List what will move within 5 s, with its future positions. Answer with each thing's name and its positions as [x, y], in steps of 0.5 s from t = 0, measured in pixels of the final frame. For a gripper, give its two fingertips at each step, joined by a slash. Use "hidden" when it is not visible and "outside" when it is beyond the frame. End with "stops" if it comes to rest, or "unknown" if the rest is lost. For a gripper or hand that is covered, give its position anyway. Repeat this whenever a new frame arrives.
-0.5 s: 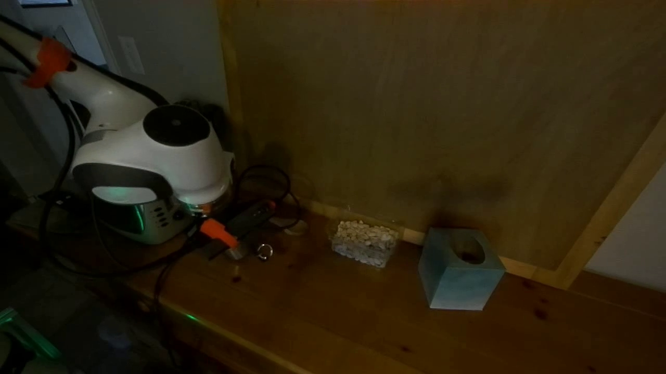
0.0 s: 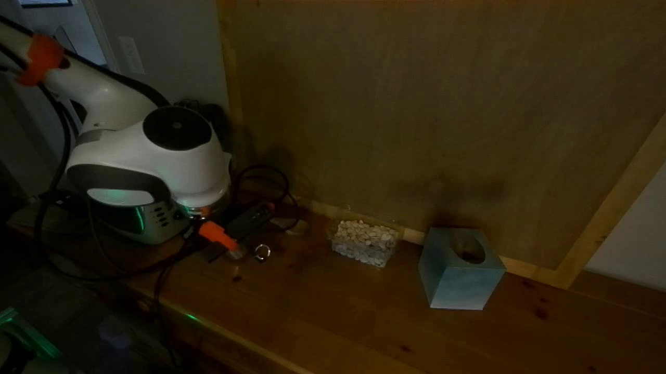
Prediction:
gripper: [220, 236]/[219, 237] [220, 235]/[218, 237] [228, 228]/[208, 242] [229, 226]/[206, 242] [221, 231]/[216, 234] [219, 231]/[218, 231] [222, 229]/[221, 230] [228, 228]/[226, 229] [233, 226]/[213, 237] [226, 228]/[212, 236] [220, 232]/[218, 232]

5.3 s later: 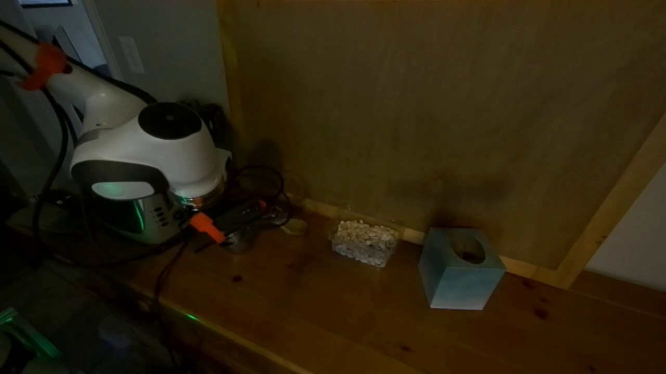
gripper: [219, 231]/[218, 232] [214, 231]/[212, 232] [209, 228]/[208, 228] [214, 222]/[212, 223] [220, 224]/[219, 224] [220, 224]/[219, 225] [217, 226]/[215, 226] [219, 229]/[218, 230] [224, 229]/[214, 233] [234, 227]/[204, 238] [234, 219]/[194, 226]

